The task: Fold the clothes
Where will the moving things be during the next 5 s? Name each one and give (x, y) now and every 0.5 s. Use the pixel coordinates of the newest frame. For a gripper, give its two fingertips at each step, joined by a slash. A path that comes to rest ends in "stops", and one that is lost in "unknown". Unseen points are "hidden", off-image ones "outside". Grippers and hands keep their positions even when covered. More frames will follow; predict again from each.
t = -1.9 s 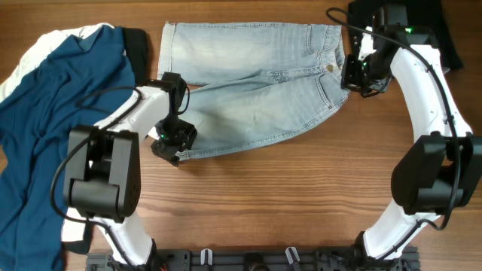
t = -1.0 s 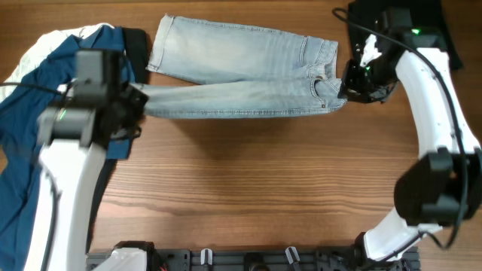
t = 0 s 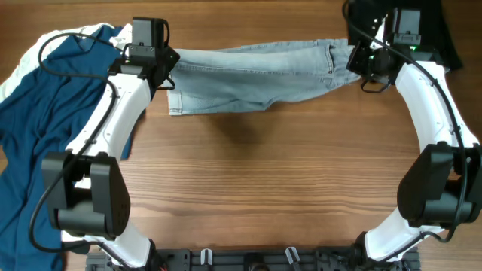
light blue denim shorts: (256, 78) (258, 75) (264, 77) (270, 80) (276, 82) (275, 81) stops
robot's left gripper: (160, 58)/(160, 58) (162, 81)/(162, 81) (168, 119)/(168, 119) (171, 95)/(171, 95) (166, 64)/(192, 41) (165, 82)/(200, 81) (172, 61)/(200, 79) (172, 59)/(187, 75) (168, 80)/(179, 95) (183, 59)/(183, 59) (151, 90)/(182, 88)
robot's right gripper: (353, 62)/(355, 63) (354, 63)/(355, 64) (357, 95)/(358, 96) (366, 98)/(367, 98) (334, 37)/(359, 47) (322, 64)/(347, 70) stops

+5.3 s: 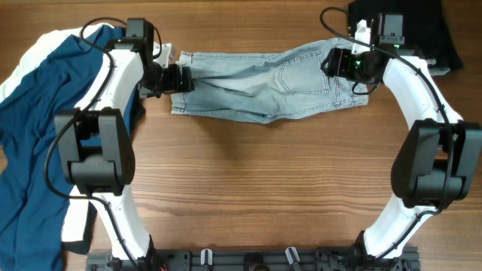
light blue denim shorts: (271, 83) (272, 83) (272, 83) (272, 83) (271, 82) (269, 85) (266, 89) (253, 88) (242, 88) (236, 89) (250, 88)
robot's left gripper: (163, 92)/(193, 88) (231, 82)/(231, 82) (222, 40)/(222, 40) (184, 84)/(184, 84) (189, 62)/(189, 62) (191, 117)/(191, 117) (196, 113)/(196, 113) (163, 106)/(163, 106) (161, 105)/(161, 105) (149, 104)/(149, 104) (148, 104)/(148, 104)
robot's right gripper: (322, 66)/(347, 72) (321, 66)/(334, 68) (320, 67)/(334, 70) (319, 68)/(335, 71) (320, 67)/(338, 71) (332, 82)/(357, 87) (331, 84)/(356, 90) (324, 84)/(348, 92) (326, 82)/(350, 91) (313, 78)/(339, 84) (297, 79)/(316, 83)

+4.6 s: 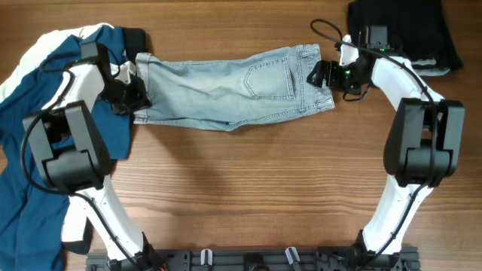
light blue denim shorts: (235, 89) (254, 87) (273, 86) (246, 88) (224, 91) (211, 93) (206, 94) (212, 92) (251, 76) (276, 65) (288, 62)
robot's left gripper: (149, 104)/(149, 104) (147, 104)/(147, 104) (178, 102)/(178, 102) (202, 101)/(202, 101) (192, 112)/(210, 104) (118, 94)/(150, 76) (112, 90)/(143, 71) (111, 86)/(142, 67) (109, 81)/(140, 63) (81, 94)/(111, 73) (79, 95)/(110, 73)
robot's right gripper: (309, 80)/(334, 86) (298, 80)/(306, 82) (350, 85)/(352, 86) (267, 67)/(268, 67) (218, 65)/(220, 65) (189, 59)/(209, 61) (227, 66)/(254, 61) (220, 106)/(246, 93) (293, 54)/(325, 51) (219, 70)/(251, 60) (252, 76)/(263, 73)

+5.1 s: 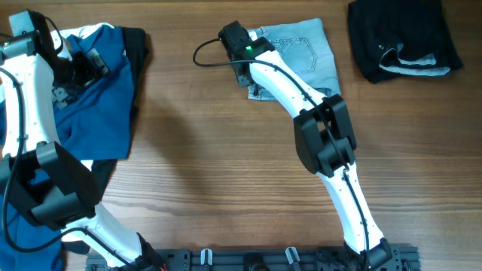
light blue denim shorts: (291, 61) (309, 44) (409, 20) (448, 17) (415, 26) (403, 30) stops
robot's right gripper: (257, 74)/(262, 73) (278, 52)/(283, 50) outside outside (379, 12)/(399, 9) (397, 13)/(432, 18) (410, 16)/(446, 23) outside (347, 13)/(375, 18) outside (427, 17)/outside

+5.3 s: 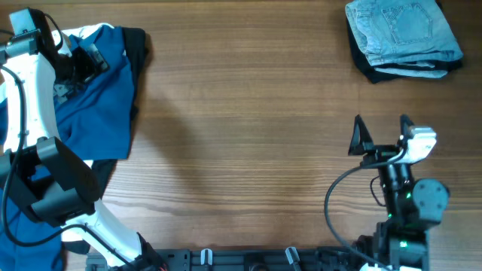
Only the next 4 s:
robot's left gripper: (78, 88)/(108, 67) (78, 88)/(108, 67) (78, 88)/(108, 67) (76, 89)/(106, 68) (29, 45)/(74, 25) (102, 137)/(137, 126) (111, 151)/(146, 141) stops
robot's right gripper: (357, 118)/(399, 116) (322, 147)/(360, 135) (326, 146)/(366, 133) stops

